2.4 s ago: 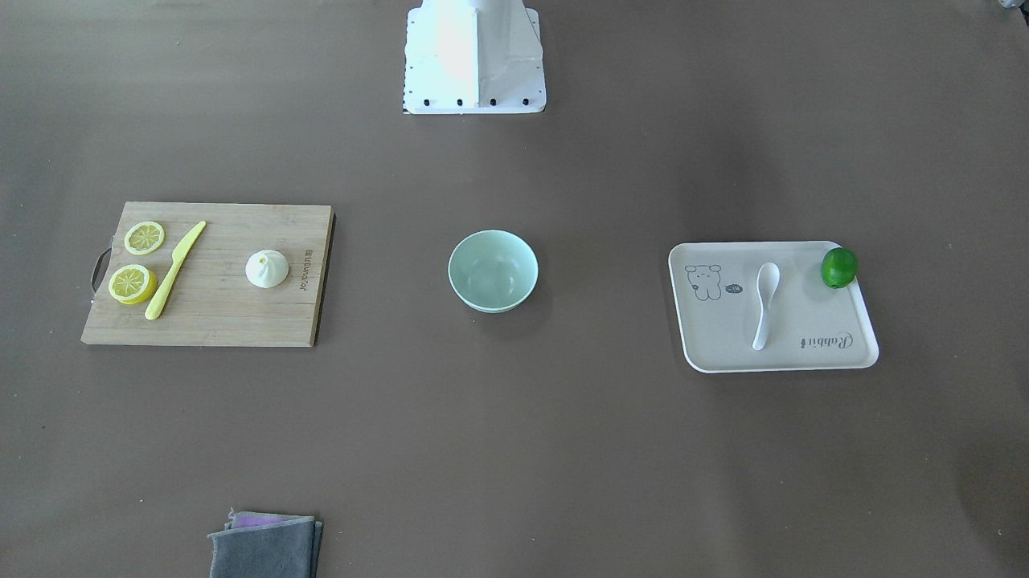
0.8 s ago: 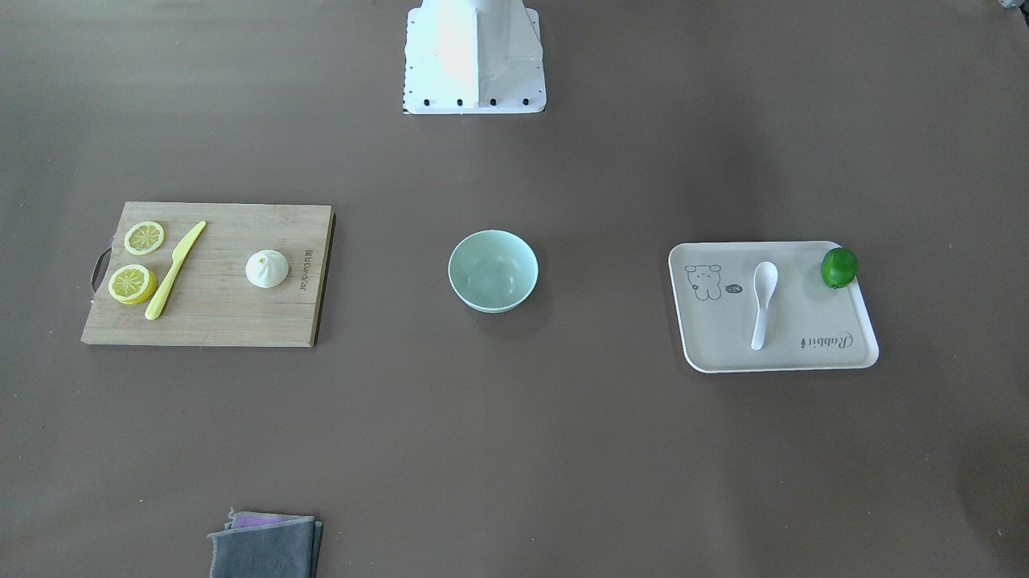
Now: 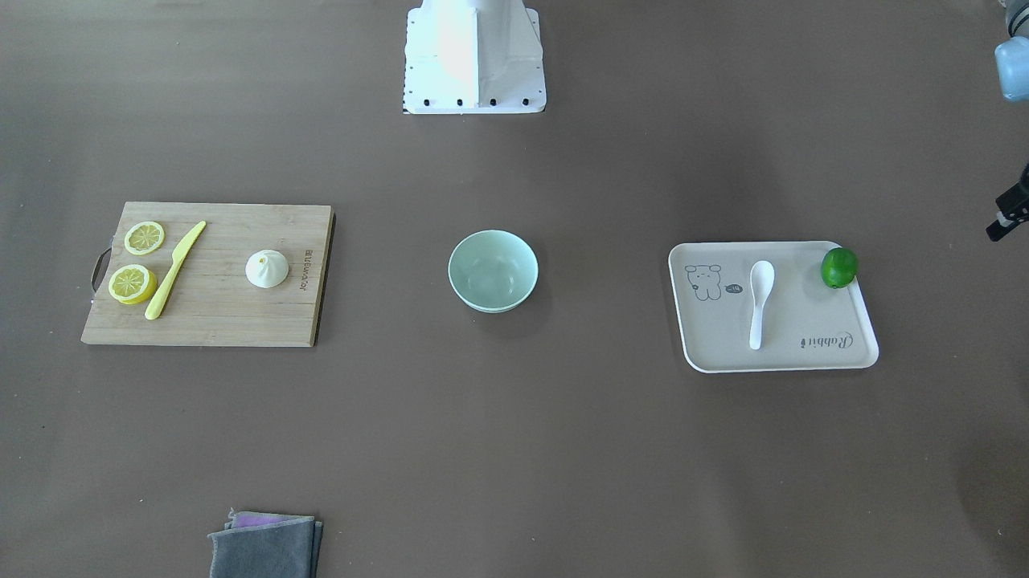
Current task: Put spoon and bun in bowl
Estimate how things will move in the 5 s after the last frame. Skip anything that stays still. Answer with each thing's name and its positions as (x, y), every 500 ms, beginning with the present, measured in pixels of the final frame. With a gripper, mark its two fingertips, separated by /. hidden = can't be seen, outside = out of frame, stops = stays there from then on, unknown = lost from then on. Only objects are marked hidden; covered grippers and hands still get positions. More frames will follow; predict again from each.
white spoon: (761, 302) (761, 302) (762, 302) (765, 303) (764, 303) (762, 303) (762, 303) (762, 303) (759, 299) (756, 293) (760, 280)
robot's left gripper: outside/(990, 240) (987, 280)/(924, 260) (911, 303)/(850, 282) (824, 313)/(766, 294) (784, 317)/(728, 300) (783, 331)/(729, 313) (779, 331)/(733, 316) (780, 330)/(738, 317) (761, 328)/(752, 325) (758, 313)/(748, 310) (758, 307)/(747, 305)
robot's right gripper: outside outside outside outside outside (38, 271)/outside (78, 277)/(13, 296) (93, 278)/(29, 296) (106, 278)/(42, 297) (140, 281)/(76, 297) (213, 279)/(150, 291)

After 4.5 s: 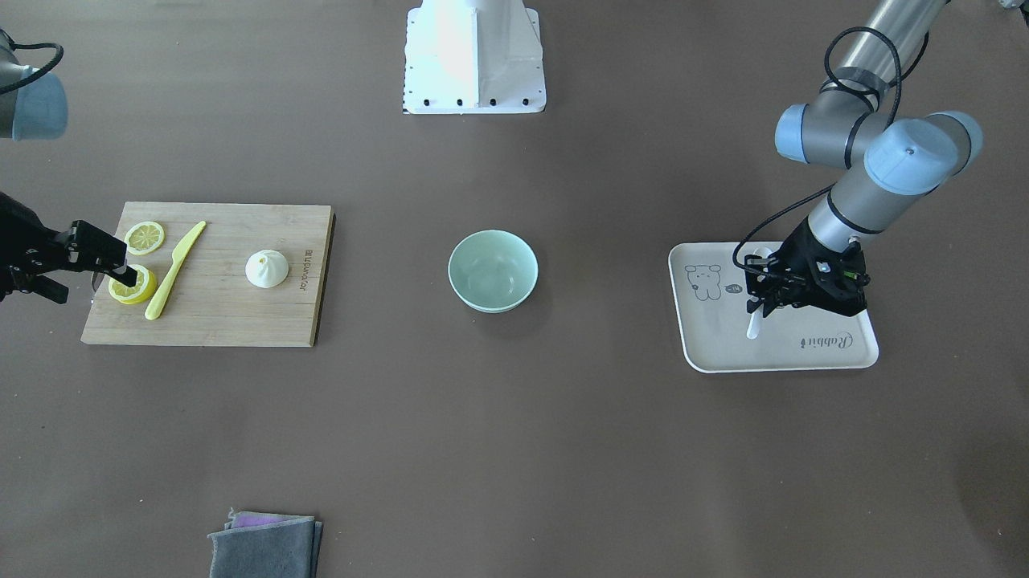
white spoon: (756, 294) (760, 281) (748, 287) (694, 291) (628, 293) (562, 295) (527, 289) (505, 280) (488, 275) (491, 287) (492, 292)
white bun: (267, 268) (267, 268) (267, 268) (266, 269) (264, 271) (263, 272) (263, 272) (263, 271) (269, 269) (295, 265) (349, 262)
robot's left gripper: (757, 315)/(747, 311) (759, 307)/(747, 304) (747, 315)/(735, 312) (683, 312)/(672, 309) (604, 315)/(593, 312) (557, 322)/(546, 320) (512, 321)/(501, 318) (484, 296)/(474, 294) (488, 294)/(478, 292) (512, 303)/(474, 296) (586, 341)/(526, 331)
robot's right gripper: (134, 281)/(70, 297) (205, 280)/(142, 292) (275, 267)/(215, 276) (289, 259)/(231, 267) (292, 260)/(240, 267) (270, 267)/(258, 269) (254, 264)/(246, 266) (259, 264)/(254, 265) (261, 263)/(256, 263) (277, 262)/(272, 262) (343, 249)/(338, 250)

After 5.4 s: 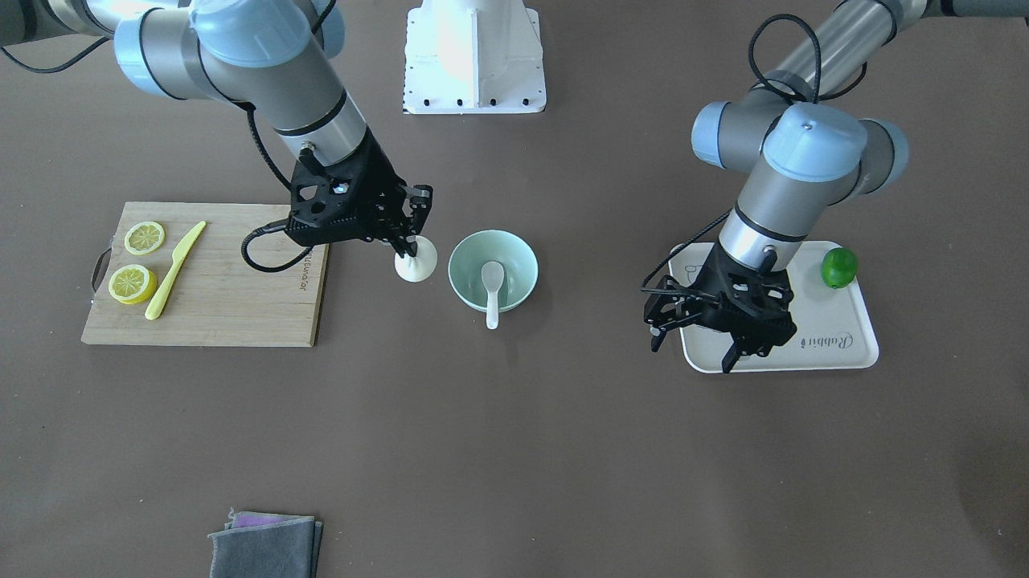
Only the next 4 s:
white bun: (415, 260) (437, 259) (460, 257) (483, 255) stops
robot's left gripper: (710, 370)/(646, 350) (815, 379)/(745, 360) (834, 380)/(763, 363) (838, 380)/(766, 363) (904, 374)/(830, 355) outside/(961, 331) outside/(1020, 281) outside outside
robot's right gripper: (409, 252)/(403, 253) (475, 269)/(470, 269) (488, 263)/(481, 264) (488, 251)/(443, 256) (327, 261)/(259, 282) (120, 301)/(42, 327) outside outside outside

